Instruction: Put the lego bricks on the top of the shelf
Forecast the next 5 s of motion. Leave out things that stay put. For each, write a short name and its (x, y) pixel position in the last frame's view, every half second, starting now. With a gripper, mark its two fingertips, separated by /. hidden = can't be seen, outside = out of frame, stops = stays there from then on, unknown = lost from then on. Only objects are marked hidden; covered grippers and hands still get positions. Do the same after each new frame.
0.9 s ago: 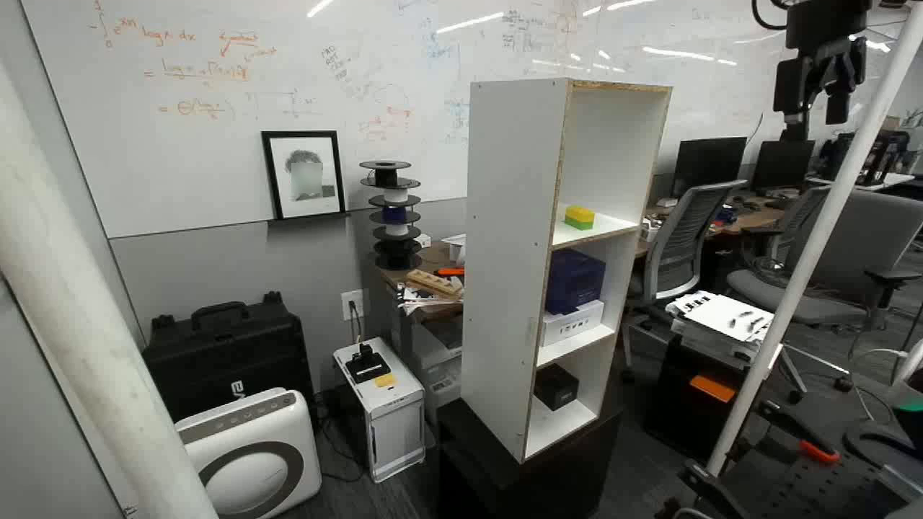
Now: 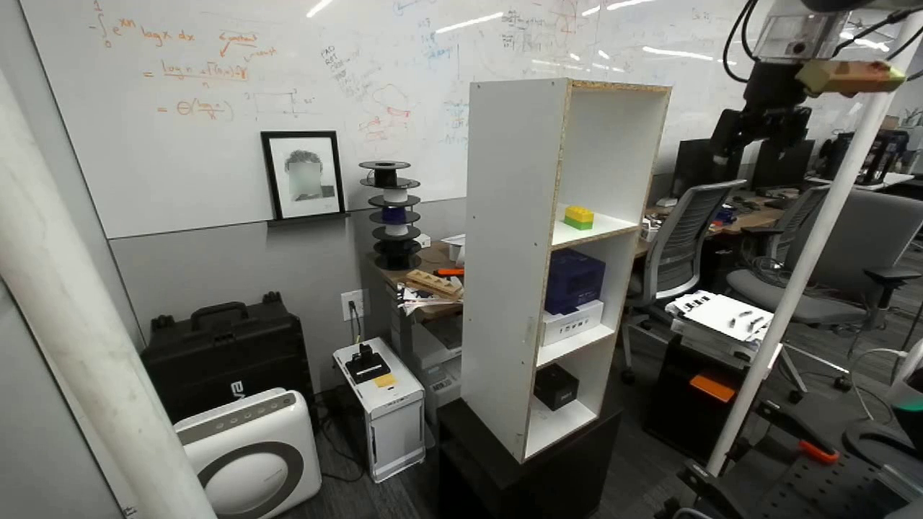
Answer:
yellow and green lego bricks: (578, 218) (578, 218) (578, 218) (581, 218) (591, 211) (640, 158) (689, 105) (687, 26) (627, 62) (615, 69) (611, 71)
gripper: (762, 174)/(720, 180) (688, 208)/(649, 204) (638, 212)/(602, 206) (606, 219)/(573, 215) (593, 224)/(579, 223) (658, 219)/(643, 219) (700, 127)/(683, 122) (694, 34)/(678, 25) (629, 76)/(614, 69) (639, 69)/(605, 60) (740, 37)/(684, 33)

